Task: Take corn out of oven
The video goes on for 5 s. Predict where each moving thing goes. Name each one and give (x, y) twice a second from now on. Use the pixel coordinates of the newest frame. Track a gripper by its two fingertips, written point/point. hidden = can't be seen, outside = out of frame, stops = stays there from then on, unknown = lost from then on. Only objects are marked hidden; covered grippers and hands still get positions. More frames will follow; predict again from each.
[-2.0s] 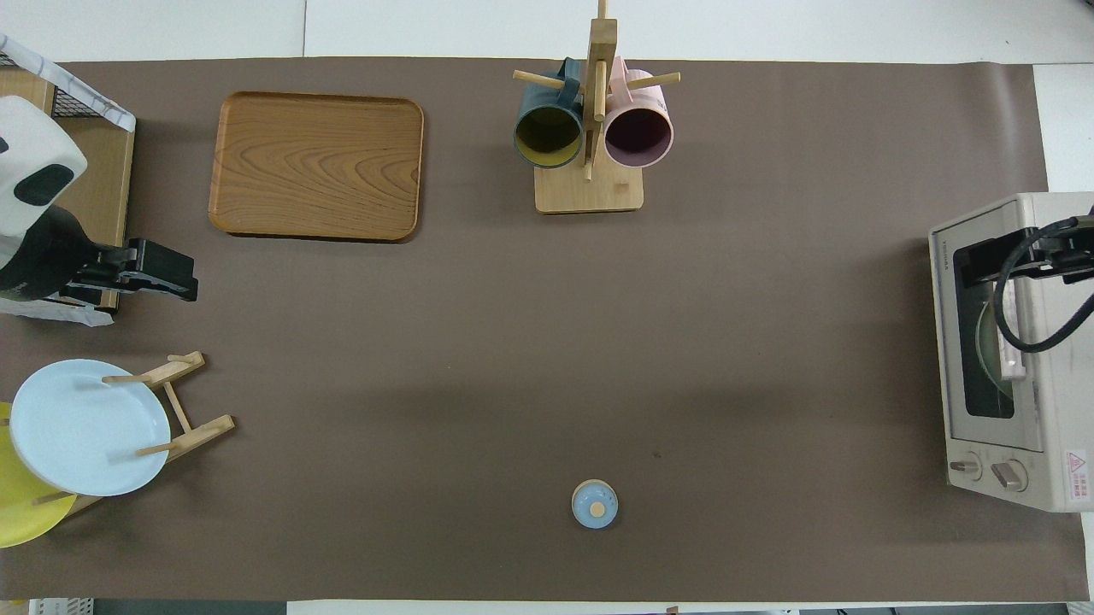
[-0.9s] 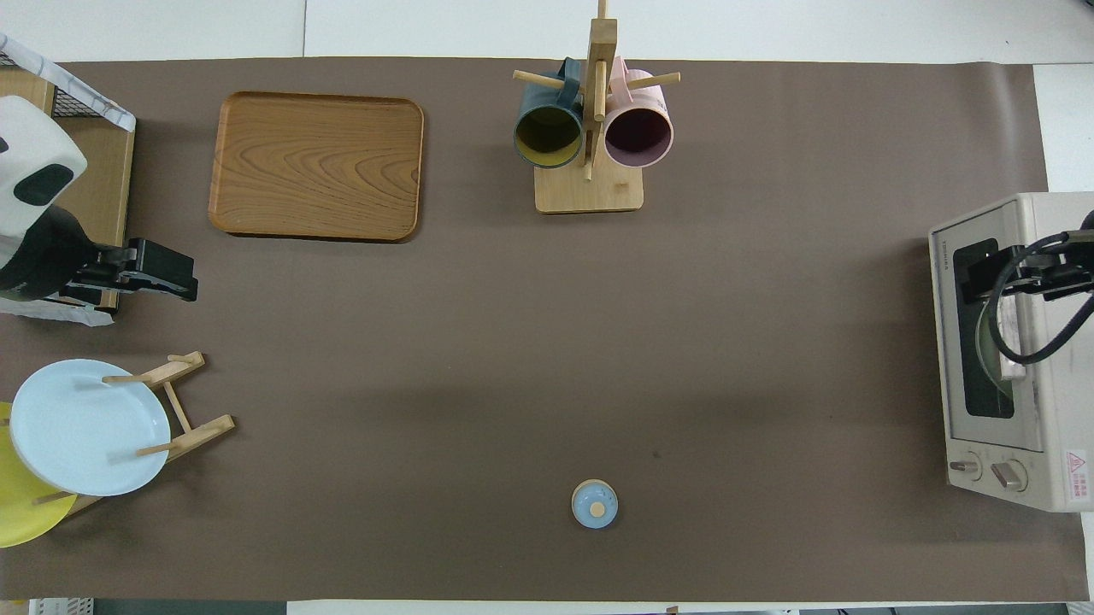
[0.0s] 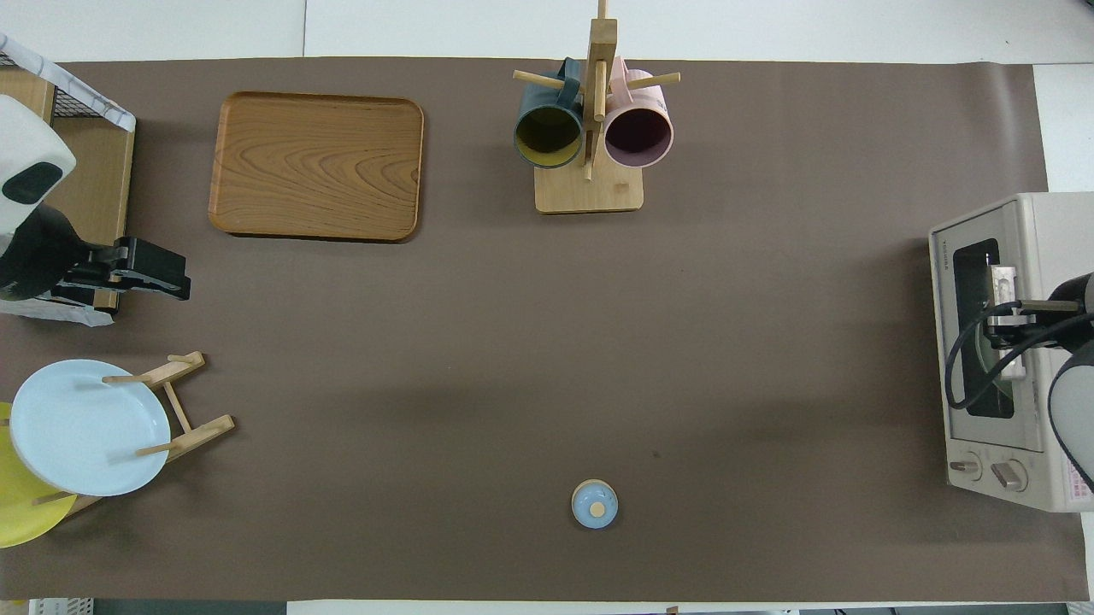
toaster oven door with glass window: (986, 326) (986, 326) (986, 326) (985, 326) (971, 326) (929, 329) (899, 332) (890, 333) stops
robot's left gripper: (179, 286)/(88, 292) (179, 283)/(88, 289) (179, 281)/(88, 287) (183, 272)/(92, 278) (187, 273)/(97, 279) (193, 269)/(105, 275) (199, 265)/(111, 272) (204, 266)/(118, 273) stops
robot's right gripper: (999, 339)/(999, 339) (1014, 347)/(1014, 346) (1015, 344)/(1014, 344) (1011, 345)/(1011, 345) (982, 345)/(982, 344) (887, 339)/(887, 339) (836, 334)/(835, 334) (819, 335)/(818, 335) (799, 333)/(799, 333) (821, 323)/(807, 322) (918, 327)/(881, 327)

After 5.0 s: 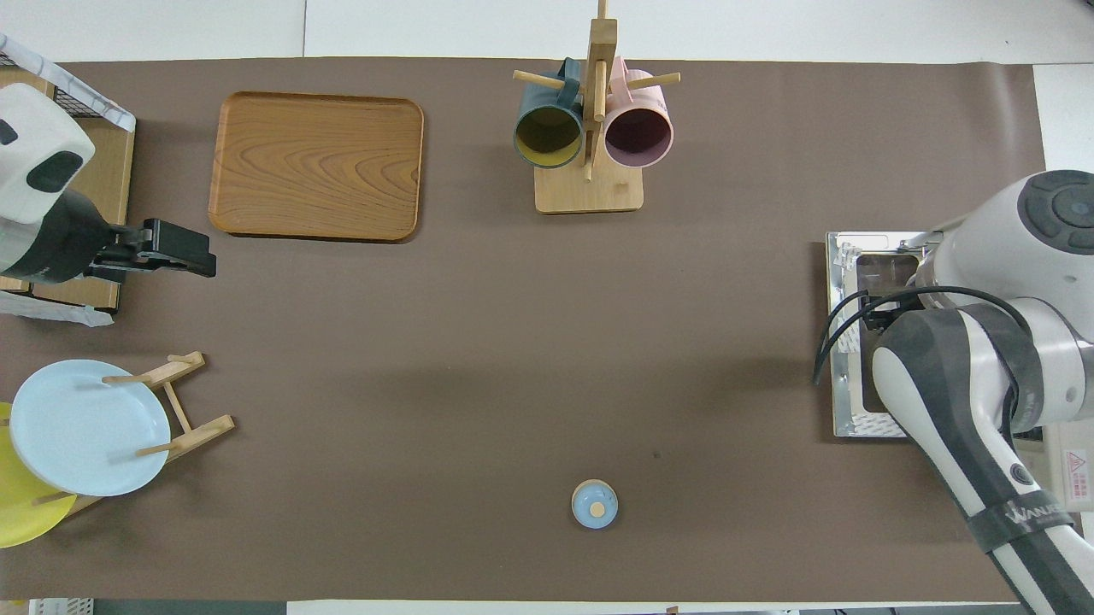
light green plate: hidden hidden (976, 335) (974, 335) (969, 333) (928, 329) (790, 322) (650, 344) (576, 365) (561, 373) (559, 375)
yellow corn cob: hidden hidden hidden (962, 333) (961, 330) hidden (793, 313) (653, 348) (588, 364) (565, 374) (562, 372)
robot's right gripper: (917, 327)/(881, 327) (913, 337)/(882, 337) (916, 343)/(885, 345) (922, 346)/(892, 348) (910, 348)/(909, 348) (871, 346)/(869, 346) (722, 344)/(721, 345) (575, 350)/(574, 351) (510, 380)/(509, 380) (501, 381)/(487, 382) (623, 332)/(607, 333)

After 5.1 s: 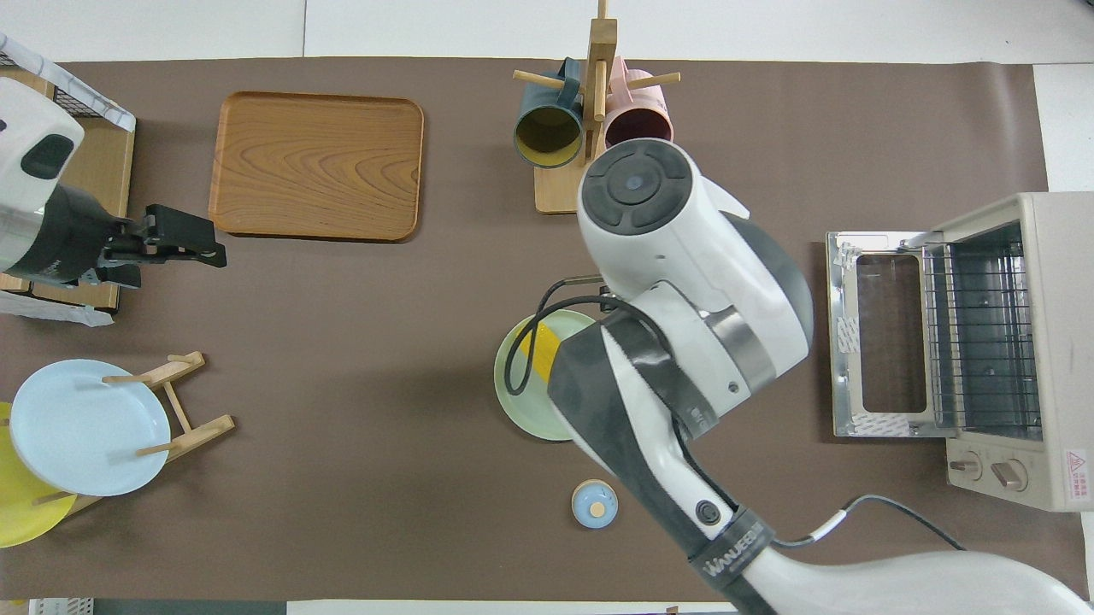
toaster oven door with glass window: (887, 333) (887, 333) (887, 333) (902, 332) (929, 329) (973, 327) (986, 326) stops
yellow corn cob: (562, 371) (559, 372) (557, 372) (558, 373) (559, 374) (561, 373) (548, 345) (468, 295) (387, 229) (354, 181) (339, 164)
robot's left gripper: (217, 253)/(136, 274) (376, 291)/(306, 332) (525, 324)/(478, 377) (540, 310)/(513, 367) (544, 314)/(521, 369) (551, 326)/(530, 374) (543, 327)/(528, 357) (459, 244)/(428, 265) (382, 174)/(348, 187) (363, 142)/(330, 151) (345, 120)/(314, 128)
robot's right gripper: (670, 315)/(661, 316) (755, 333)/(754, 333) (808, 332)/(808, 332) (820, 334)/(820, 334) (841, 329)/(841, 329) (983, 315)/(982, 315) (1028, 315)/(1025, 315) (1028, 292)/(953, 300) (1029, 283)/(937, 295) (1024, 282)/(931, 297) (1039, 289)/(945, 301)

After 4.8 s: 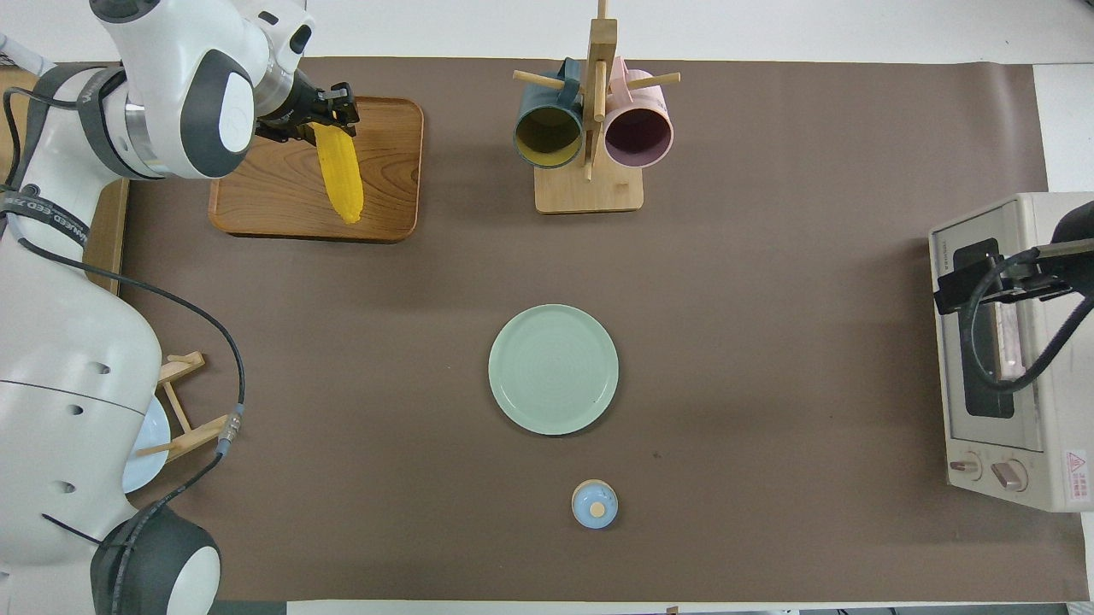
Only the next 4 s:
robot's left gripper: (349, 127)/(317, 135) (348, 122)/(318, 130) (338, 112)/(307, 120) (346, 104)/(290, 117) (332, 102)/(271, 116) (261, 152)/(186, 168) (193, 236)/(99, 254) (178, 315)/(82, 334) (190, 318)/(94, 335)
robot's right gripper: (1039, 289)/(945, 301) (1059, 289)/(964, 299) (1076, 291)/(980, 293) (1092, 293)/(996, 292) outside/(1009, 291) outside/(1002, 291) (1091, 284)/(994, 284) (1089, 275)/(990, 276) (1090, 275)/(991, 276)

